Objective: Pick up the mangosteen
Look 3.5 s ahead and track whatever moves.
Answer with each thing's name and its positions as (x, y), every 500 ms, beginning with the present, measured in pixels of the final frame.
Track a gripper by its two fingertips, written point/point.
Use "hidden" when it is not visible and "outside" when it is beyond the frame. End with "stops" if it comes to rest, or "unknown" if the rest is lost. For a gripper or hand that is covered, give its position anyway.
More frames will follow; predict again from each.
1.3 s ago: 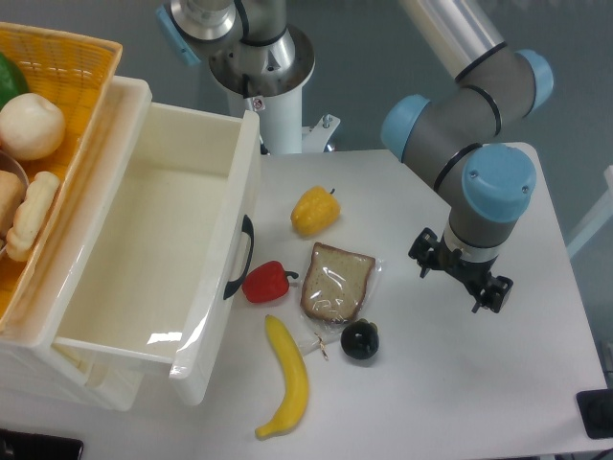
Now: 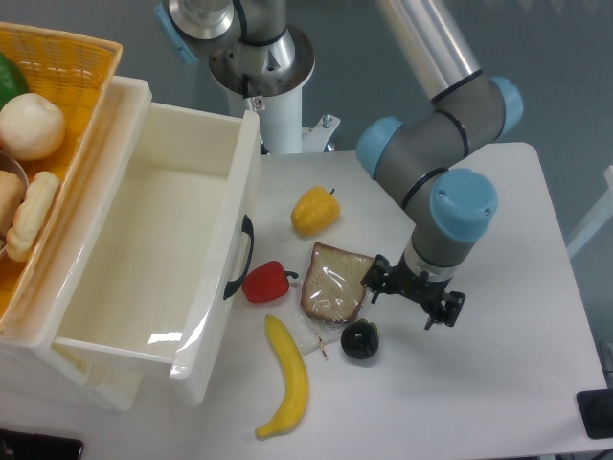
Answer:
dark mangosteen: (360, 340) (360, 340) (360, 340) (363, 341) (383, 333) (420, 312) (458, 290) (479, 278)
gripper: (427, 322)/(378, 299) (398, 333)/(350, 310) (391, 346)/(344, 322) (386, 348)/(349, 328) (375, 343)/(364, 337) (403, 339)/(395, 335) (468, 297)/(462, 292) unknown

